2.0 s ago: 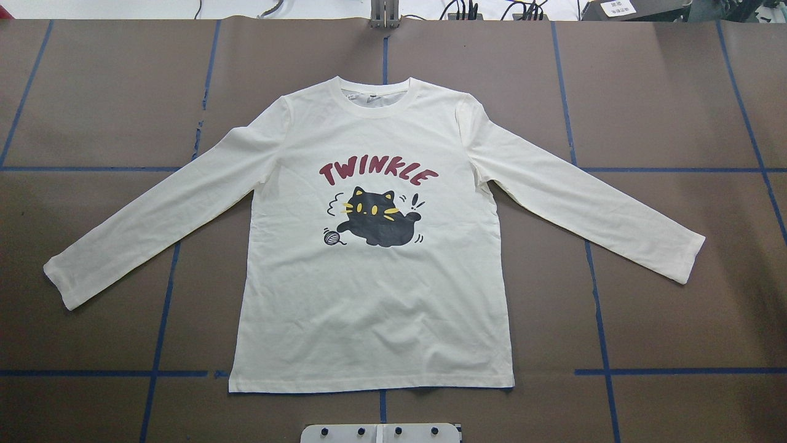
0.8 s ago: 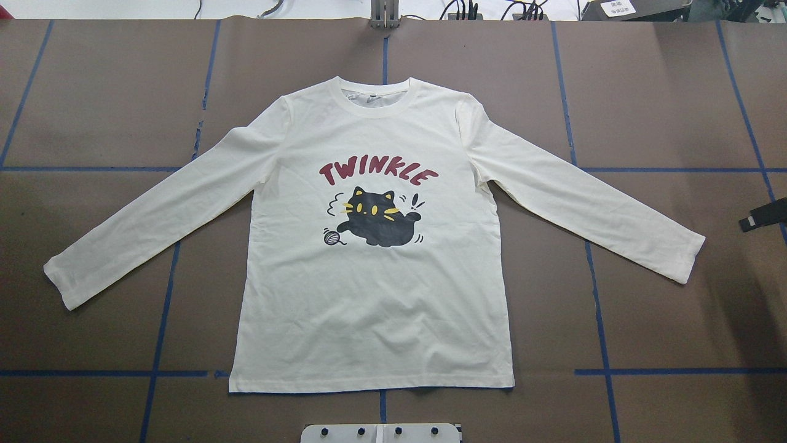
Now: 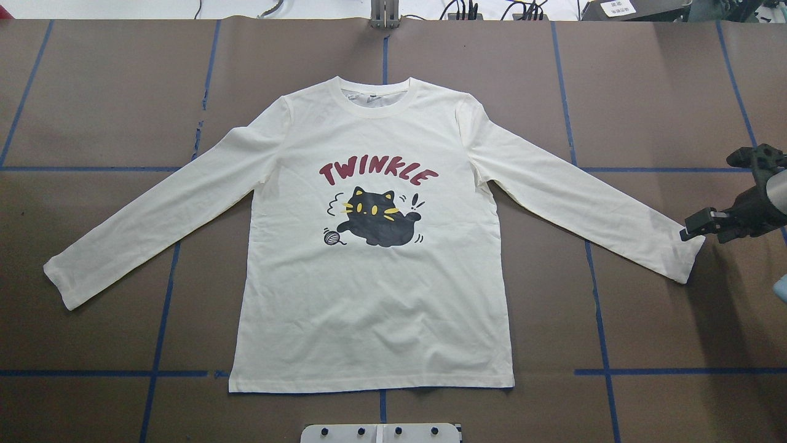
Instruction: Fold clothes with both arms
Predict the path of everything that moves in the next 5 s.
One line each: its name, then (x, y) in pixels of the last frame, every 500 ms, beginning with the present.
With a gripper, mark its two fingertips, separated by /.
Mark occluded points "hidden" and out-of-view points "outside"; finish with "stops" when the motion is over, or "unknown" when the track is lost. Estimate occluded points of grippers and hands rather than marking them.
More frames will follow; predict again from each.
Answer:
white long-sleeved shirt: (373, 237) (373, 237) (373, 237) (370, 237) (363, 238) (354, 239) stops
robot's left gripper: outside outside outside outside outside outside outside outside outside/(27, 228) (26, 259)/(65, 262) (42, 267)/(67, 269)
robot's right gripper: (683, 238)/(718, 240) (684, 242)/(715, 245) (683, 238)/(686, 238) (631, 213)/(632, 213) (464, 166)/(464, 166) (292, 161)/(294, 162) (227, 162)/(245, 169) (244, 137)/(291, 159) (407, 127)/(447, 152) (465, 127)/(504, 152) (469, 129)/(509, 154)

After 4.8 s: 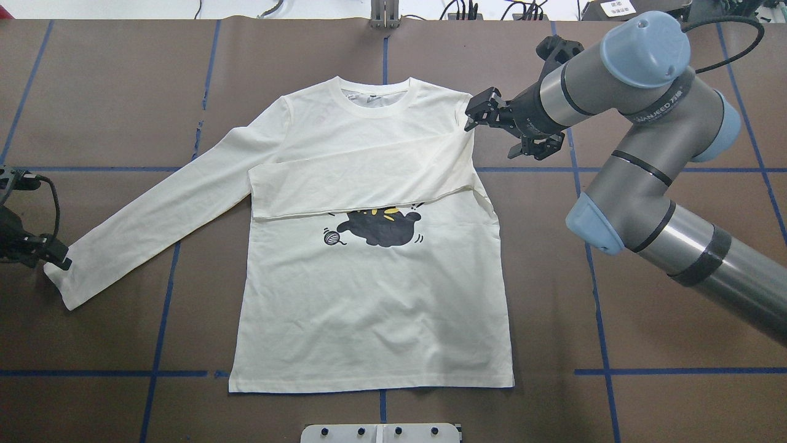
white long-sleeved shirt: (353, 239) (353, 239) (360, 239) (368, 239) (371, 239) stops
robot's left gripper: (35, 265)/(69, 268) (60, 264)/(64, 264) (99, 241)/(100, 241) (259, 162)/(260, 161) (461, 158)/(462, 158) (485, 176)/(506, 166) (397, 188)/(432, 172) (290, 166)/(327, 157) (269, 164)/(306, 155) stops
robot's right gripper: (468, 128)/(508, 153) (470, 129)/(510, 154) (481, 125)/(520, 151) (561, 125)/(601, 148) (625, 125)/(666, 143) (627, 125)/(668, 143) (571, 162)/(611, 182) (471, 280)/(511, 302) (473, 358)/(510, 375) (493, 372)/(527, 387) (508, 380)/(518, 384)

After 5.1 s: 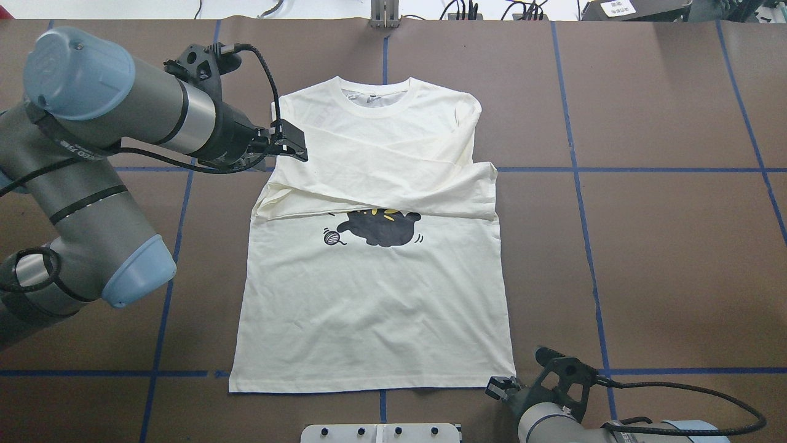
white long-sleeved shirt: (374, 240) (374, 240) (374, 240) (374, 241) (374, 241) (374, 241) (374, 241) (374, 241) (373, 246) (368, 262) (365, 258)
robot's left gripper: (267, 166)/(306, 156) (251, 217)/(289, 201) (228, 312)/(265, 292) (216, 372)/(251, 353) (216, 386)/(248, 369) (220, 386)/(243, 374) (222, 389)/(242, 378) (223, 390)/(240, 381) (235, 395)/(236, 394) (222, 416)/(223, 416) (223, 373)/(224, 373)
robot's right gripper: (510, 381)/(516, 383) (506, 383)/(506, 383) (502, 387)/(502, 388) (501, 388)/(501, 388) (500, 388)/(501, 388) (500, 388)/(500, 388) (500, 388)/(500, 388) (500, 388)/(501, 388) (500, 388)/(501, 389) (498, 398)/(498, 398) (502, 341)/(502, 341)

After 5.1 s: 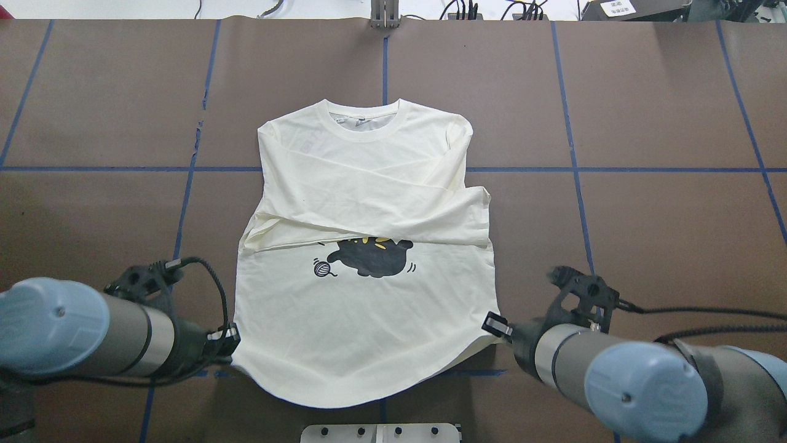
white long-sleeved shirt: (365, 256) (366, 207) (361, 187) (355, 175) (353, 171) (354, 171) (355, 171) (355, 171) (355, 171) (363, 180) (390, 214)
robot's left gripper: (228, 356)/(228, 356) (256, 208)/(257, 208) (234, 137)/(235, 137) (224, 127)/(225, 127) (224, 126)/(225, 125) (223, 123)/(236, 118) stops
robot's right gripper: (501, 328)/(501, 328) (494, 211)/(494, 211) (485, 139)/(485, 139) (477, 113)/(477, 113) (470, 112)/(470, 112) (458, 119)/(471, 125) (466, 168)/(487, 178) (472, 199)/(494, 211) (470, 214)/(490, 225) (476, 226)/(477, 227) (491, 279)/(492, 279)

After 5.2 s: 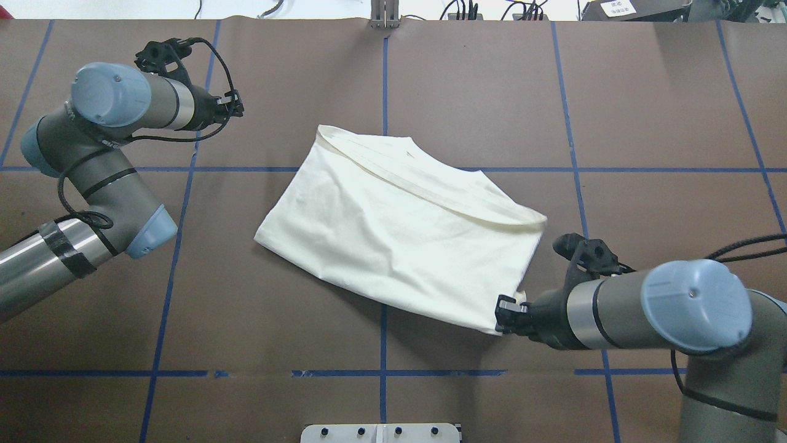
white long-sleeved shirt: (401, 228) (436, 321) (438, 325) (438, 325) (438, 325) (439, 325) (422, 310) (401, 292) (359, 235) stops
robot's left gripper: (228, 119)/(243, 113) (264, 136)/(286, 126) (283, 217)/(318, 192) (288, 284)/(322, 260) (291, 297)/(318, 279) (295, 295)/(309, 286) (295, 283)/(295, 283) (276, 228)/(276, 228) (286, 125)/(287, 124) (272, 132)/(296, 116) (246, 148)/(271, 131)
robot's right gripper: (498, 329)/(498, 330) outside (496, 401)/(538, 426) (523, 286)/(565, 320) (524, 276)/(565, 307) (524, 276)/(565, 307) (523, 277)/(564, 308) (523, 274)/(564, 306) (503, 268)/(544, 299) (445, 252)/(486, 279) (402, 266)/(447, 276)

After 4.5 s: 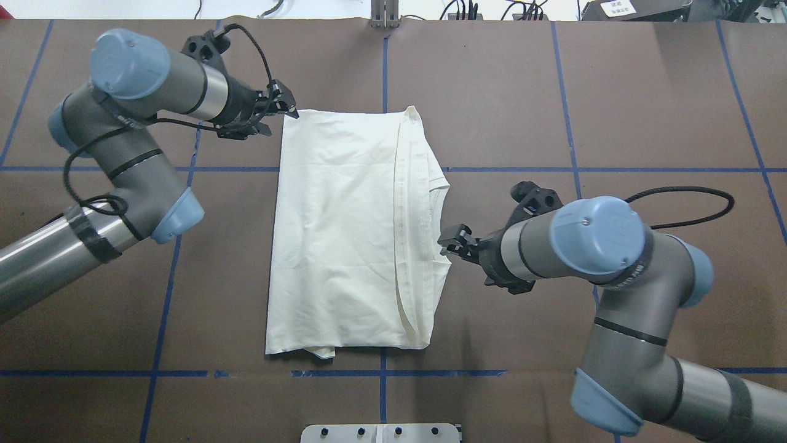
robot's left gripper: (271, 132)/(295, 117) (246, 148)/(271, 131) (244, 149)/(269, 133) (243, 150)/(269, 133) (243, 150)/(268, 134) stops
robot's right gripper: (444, 252)/(485, 279) (401, 266)/(447, 276) (404, 290)/(450, 285) (400, 305)/(445, 294) (441, 304)/(485, 288) (449, 309)/(494, 297) (410, 310)/(452, 320) (397, 321)/(425, 336) (398, 327)/(425, 343) (406, 329)/(429, 343) (417, 335)/(418, 336)

